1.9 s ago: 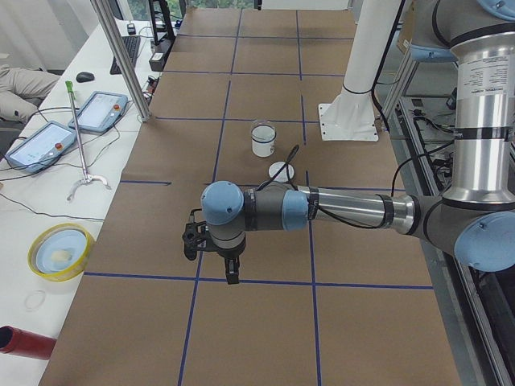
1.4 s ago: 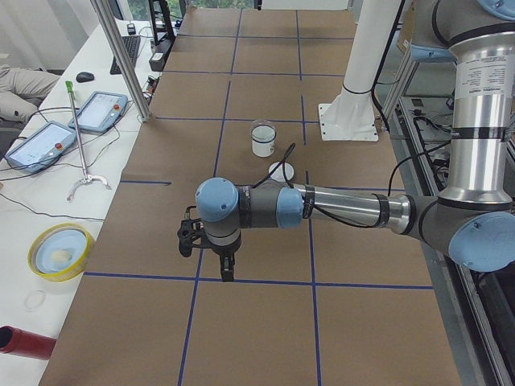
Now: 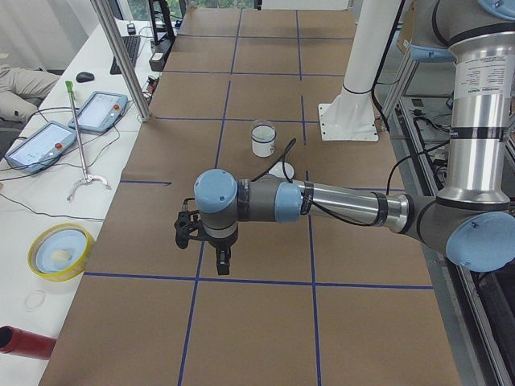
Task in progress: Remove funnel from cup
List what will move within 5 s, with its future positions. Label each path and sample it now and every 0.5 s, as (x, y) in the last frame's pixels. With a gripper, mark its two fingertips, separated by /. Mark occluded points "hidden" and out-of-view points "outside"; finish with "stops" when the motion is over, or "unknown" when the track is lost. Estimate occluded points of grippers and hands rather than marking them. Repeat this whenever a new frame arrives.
robot's left gripper: (225, 269)/(226, 239) (215, 254)/(220, 225) (218, 198)/(219, 173) (235, 147)/(228, 128) (252, 130)/(243, 115) (259, 128)/(249, 115) (264, 131)/(255, 118) (265, 130)/(256, 119) (264, 130)/(256, 120) (260, 128)/(255, 121) (258, 128)/(254, 123)

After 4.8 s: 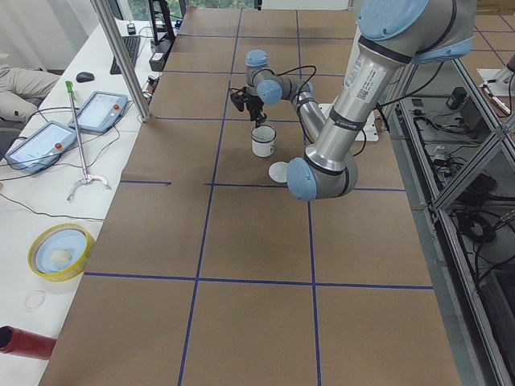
clear glass funnel: (263, 129) (263, 128) (263, 120) (248, 116) (222, 120) (213, 131) (203, 141) (197, 148) stops
robot's left gripper: (258, 128)/(254, 122) (256, 125)/(256, 124) (260, 116)/(260, 115) (241, 105)/(241, 104) (212, 115)/(211, 114) (195, 133)/(194, 133) (193, 138)/(192, 137) (194, 139)/(191, 132) (211, 140)/(202, 122) (244, 144)/(233, 129) (286, 164)/(274, 149)

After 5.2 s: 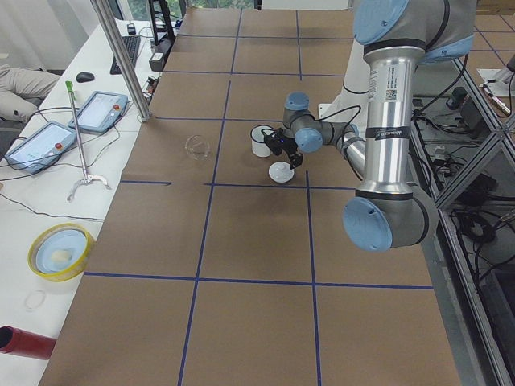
white round lid: (281, 171) (281, 171) (281, 171) (281, 171) (281, 171) (280, 166) (276, 149) (272, 138) (268, 134) (264, 131) (263, 131)
robot's left gripper: (292, 168)/(280, 154) (290, 172)/(279, 159) (287, 171)/(278, 162) (286, 171)/(278, 162) (286, 172)/(279, 165) (285, 168)/(280, 163) (284, 150)/(279, 144) (273, 130)/(268, 126) (269, 126)/(264, 122) stops

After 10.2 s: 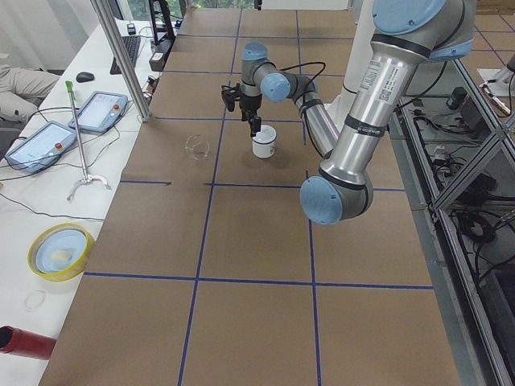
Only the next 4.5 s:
robot's left gripper: (248, 141)/(241, 126) (228, 171)/(228, 152) (214, 229)/(220, 205) (219, 268)/(227, 240) (227, 282)/(235, 253) (229, 285)/(236, 255) (228, 289)/(234, 258) (226, 288)/(232, 257) (226, 291)/(232, 260) (226, 292)/(232, 261)

